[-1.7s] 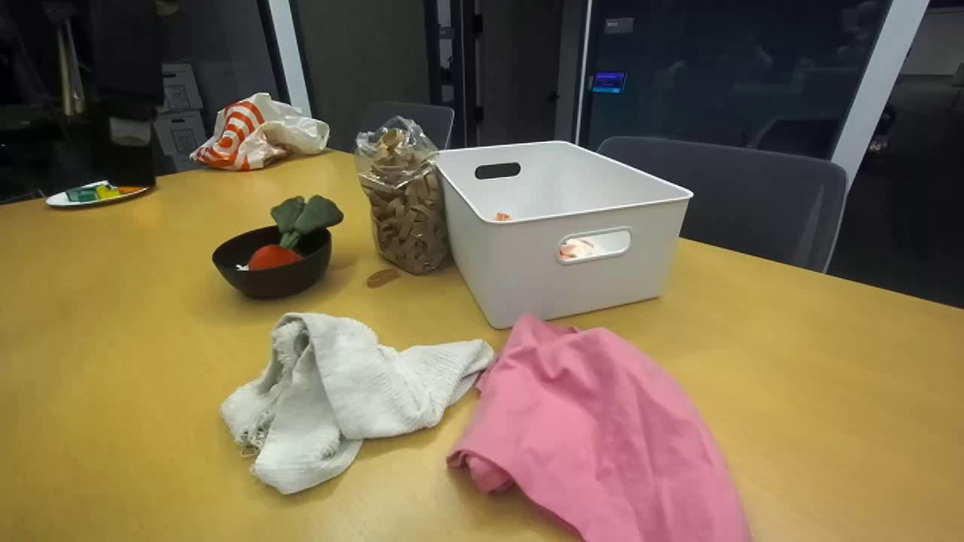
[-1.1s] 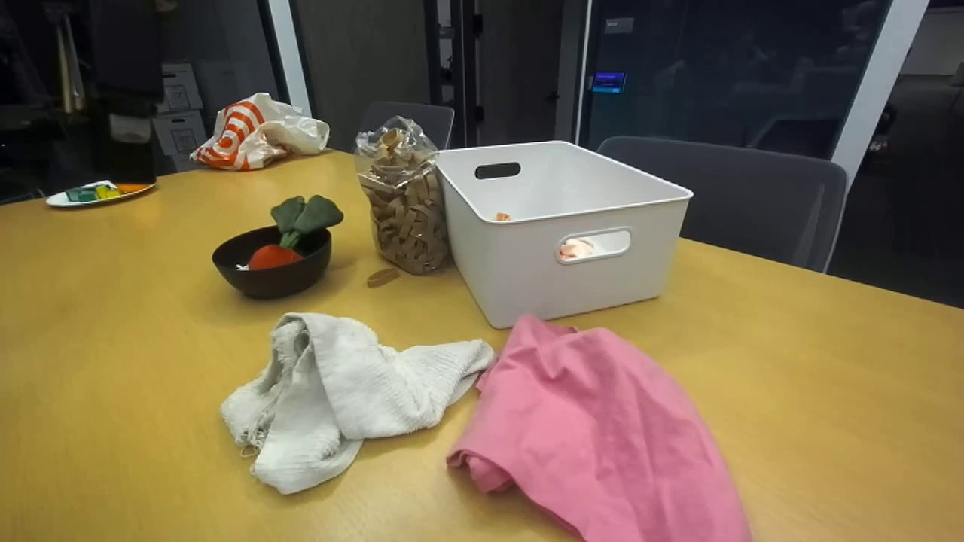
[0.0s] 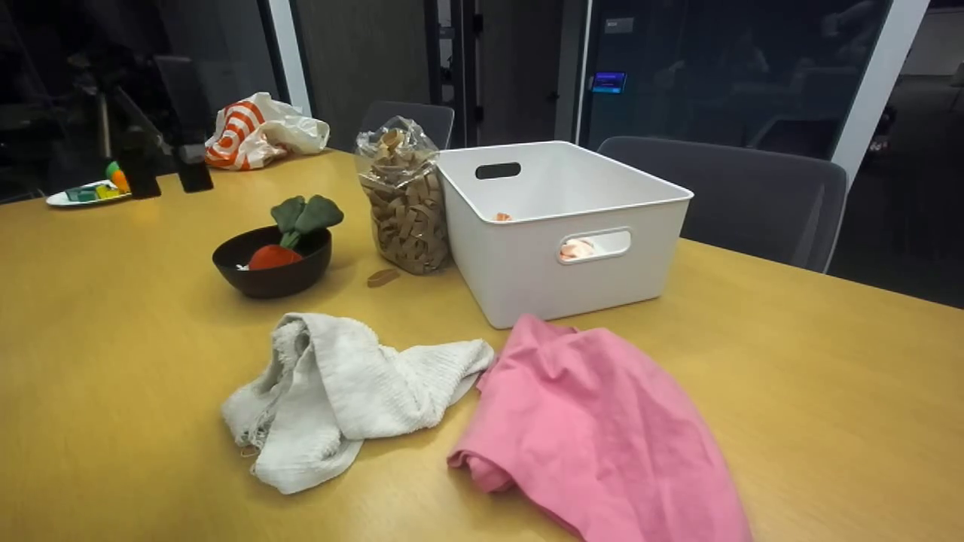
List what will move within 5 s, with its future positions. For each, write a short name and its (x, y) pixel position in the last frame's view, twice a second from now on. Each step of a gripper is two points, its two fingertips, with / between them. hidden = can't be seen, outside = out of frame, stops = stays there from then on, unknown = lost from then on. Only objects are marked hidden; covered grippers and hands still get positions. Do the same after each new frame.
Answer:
red plush radish with green leaves: (291, 241) (291, 241) (291, 241) (291, 241) (289, 241) (286, 241) (287, 238) (279, 218) (254, 186) (231, 184) (222, 213)
gripper: (202, 189)/(154, 198) (278, 209)/(225, 218) (298, 210)/(247, 214) (284, 249)/(233, 250) (280, 265)/(238, 267) (272, 267)/(260, 268) (270, 257)/(264, 257) (261, 223)/(255, 223) (236, 171)/(230, 171) (211, 174)/(205, 175) (213, 196)/(194, 198)

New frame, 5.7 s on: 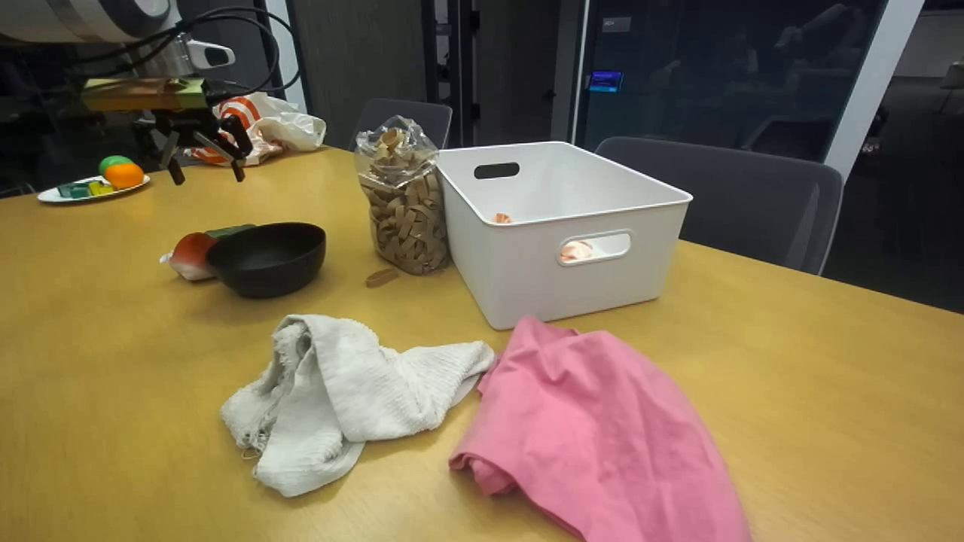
gripper: (239, 178)/(183, 182) (285, 139)/(234, 143) (289, 153)/(240, 155) (337, 130)/(295, 133) (384, 116)/(350, 118) (404, 118)/(373, 118) (399, 132)/(371, 125) (411, 152)/(383, 143) (412, 144)/(385, 134) (420, 133)/(394, 120) (422, 141)/(394, 129)

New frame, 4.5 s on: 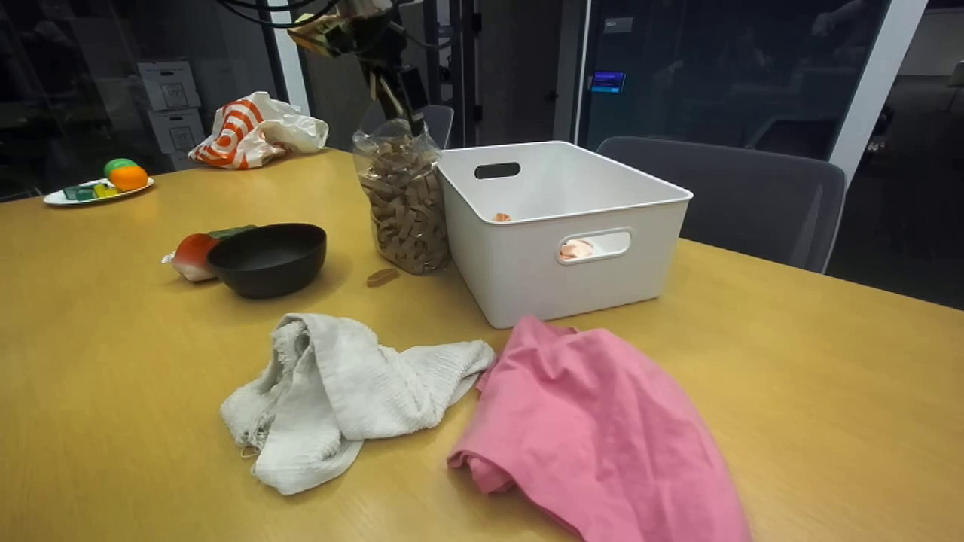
gripper: (419, 134)/(393, 120) (422, 140)/(395, 128) (419, 144)/(385, 134) (416, 138)/(377, 128) (406, 148)/(365, 140) (423, 140)/(381, 146) (430, 137)/(391, 150) (429, 125)/(390, 137) (430, 127)/(392, 138) (426, 142)/(389, 154) (423, 156)/(399, 164)

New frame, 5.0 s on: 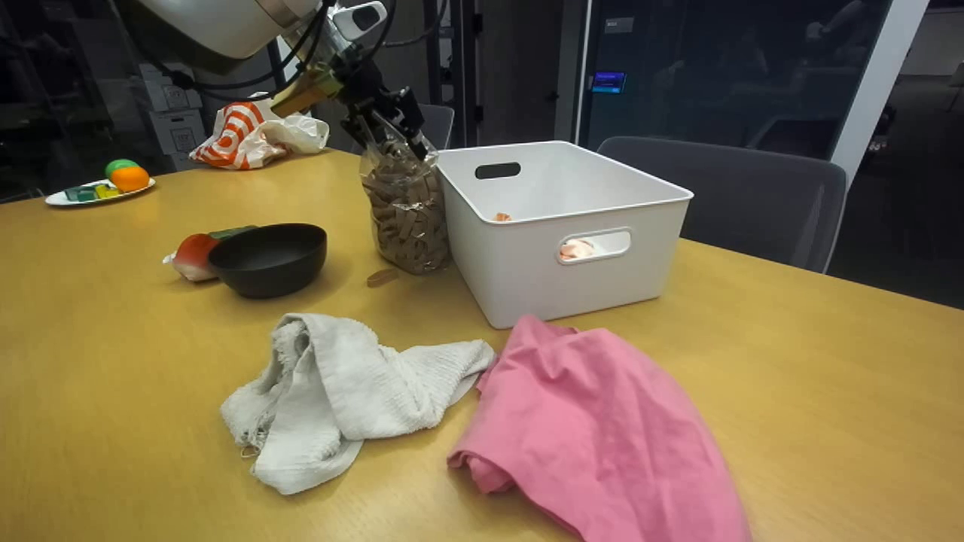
clear bag of rubber bands: (405, 203) (403, 203) (398, 203) (397, 202) (384, 199) (372, 197) (372, 197) (371, 198) (360, 208) (344, 223) (339, 227)
clump of tan rubber bands: (396, 167) (394, 169) (384, 169) (382, 169) (368, 173) (354, 178) (354, 178) (352, 177) (333, 192) (297, 224) (285, 235)
gripper: (423, 156)/(399, 164) (415, 155)/(413, 156) (401, 151)/(396, 152) (396, 154)/(392, 154) (400, 130)/(396, 131) (378, 132)/(373, 132) (393, 128)/(369, 130) (404, 103)/(360, 109) (380, 103)/(335, 100) (350, 102)/(301, 89) (311, 126)/(257, 105)

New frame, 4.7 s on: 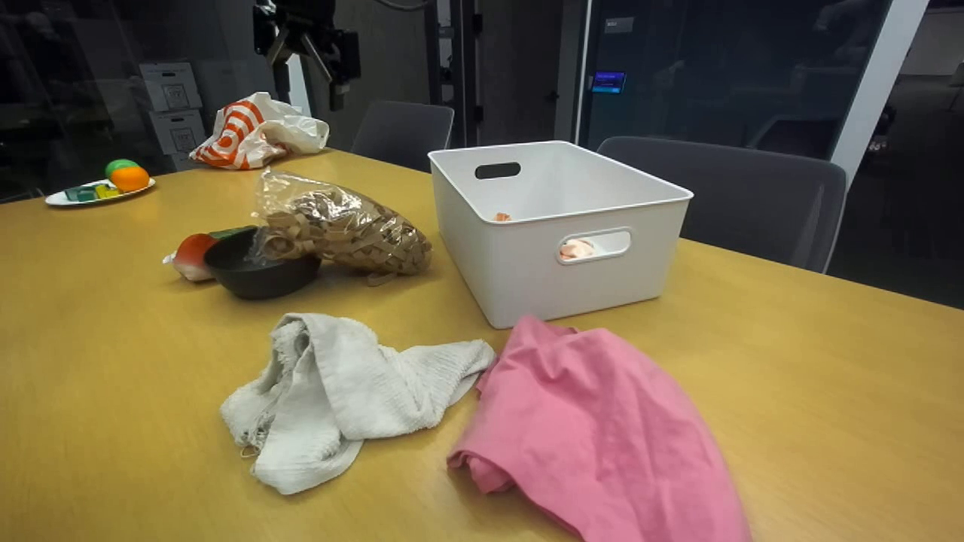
clump of tan rubber bands: (285, 235) (285, 235) (285, 235) (285, 236) (287, 237) (289, 238) (292, 235) (294, 221) (269, 205) (237, 197) (223, 206)
gripper: (336, 111)/(286, 95) (299, 132)/(244, 110) (256, 174)/(197, 151) (258, 203)/(200, 186) (299, 230)/(246, 222) (322, 229)/(270, 230) (314, 234)/(289, 235) (301, 221)/(297, 221) (275, 199)/(268, 197) (236, 185)/(228, 182) (213, 198)/(206, 195)

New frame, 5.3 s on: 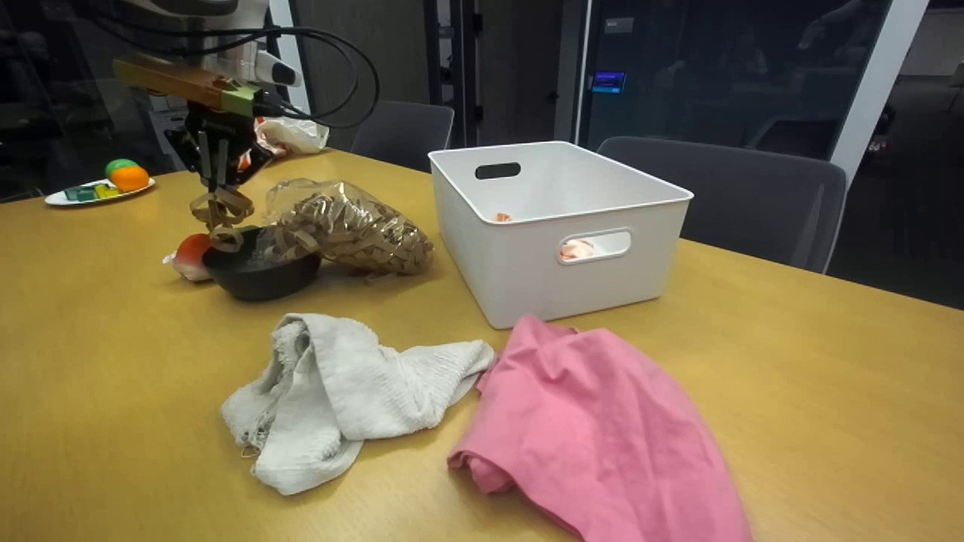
clump of tan rubber bands: (223, 215) (243, 239) (245, 260) (241, 268) stops
small clump of tan rubber bands: (300, 239) (300, 239) (300, 239) (300, 239) (299, 240) (298, 241) (299, 240) (299, 240) (294, 234) (278, 226) (248, 221)
gripper: (224, 206)/(217, 205) (244, 228)/(233, 226) (264, 222)/(219, 213) (280, 218)/(218, 203) (269, 230)/(205, 214) (312, 238)/(254, 234) (331, 238)/(278, 243) (321, 246)/(297, 248) (305, 241)/(301, 241) (287, 221)/(281, 221) (240, 207)/(233, 206)

